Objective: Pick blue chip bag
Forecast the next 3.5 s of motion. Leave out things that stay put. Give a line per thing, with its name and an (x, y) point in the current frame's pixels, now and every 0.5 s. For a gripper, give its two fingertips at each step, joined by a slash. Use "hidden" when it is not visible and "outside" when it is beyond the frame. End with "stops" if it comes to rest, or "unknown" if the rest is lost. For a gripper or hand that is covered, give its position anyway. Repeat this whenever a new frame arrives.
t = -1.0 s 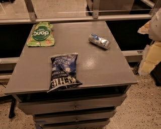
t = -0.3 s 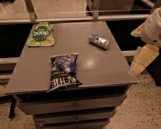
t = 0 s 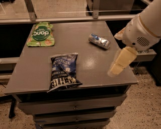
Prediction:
blue chip bag: (64, 72) (64, 72) (64, 72) (64, 72) (64, 72) (63, 74) (65, 70) (71, 63)
robot gripper: (110, 75)/(115, 37) (83, 78)/(94, 40) (63, 86)/(78, 49) (59, 89)/(74, 56) (55, 91)/(70, 62) (59, 81)/(66, 67) (64, 70)/(66, 66) (70, 62)/(71, 59)

